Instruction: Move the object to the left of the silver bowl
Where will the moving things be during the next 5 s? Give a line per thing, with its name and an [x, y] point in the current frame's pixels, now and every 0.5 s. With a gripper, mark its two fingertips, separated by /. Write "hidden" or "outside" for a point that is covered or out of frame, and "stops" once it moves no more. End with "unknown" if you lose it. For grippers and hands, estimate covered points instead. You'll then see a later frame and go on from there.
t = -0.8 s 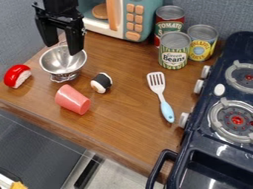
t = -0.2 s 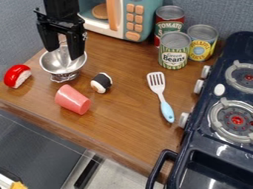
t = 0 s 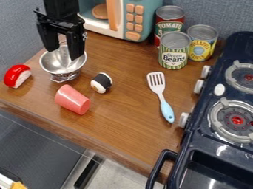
black and white sushi roll: [101, 83] [101, 83] [101, 83] [101, 83] [101, 83] [101, 83] [100, 81] [98, 76] [86, 48] [63, 41] [44, 38]
black robot gripper: [53, 50]/[77, 58] [65, 45]/[89, 55] [74, 43]/[99, 55] [86, 61]/[109, 71] [85, 69]/[108, 77] [85, 76]/[108, 85] [86, 79]/[106, 88] [85, 77]/[102, 83] [73, 52]/[88, 55] [51, 45]/[66, 47] [34, 41]/[48, 43]

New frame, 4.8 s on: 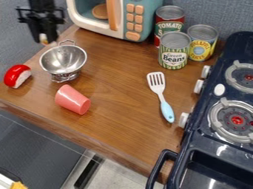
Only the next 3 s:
black and white sushi roll: [49, 37] [36, 38] [24, 39] [23, 44] [36, 51] stops
black robot gripper: [38, 41]/[52, 43] [26, 42]/[41, 43] [15, 43]/[29, 44] [5, 45]/[25, 45] [5, 46]/[33, 46] [18, 44]/[45, 45] [32, 42]/[58, 45]

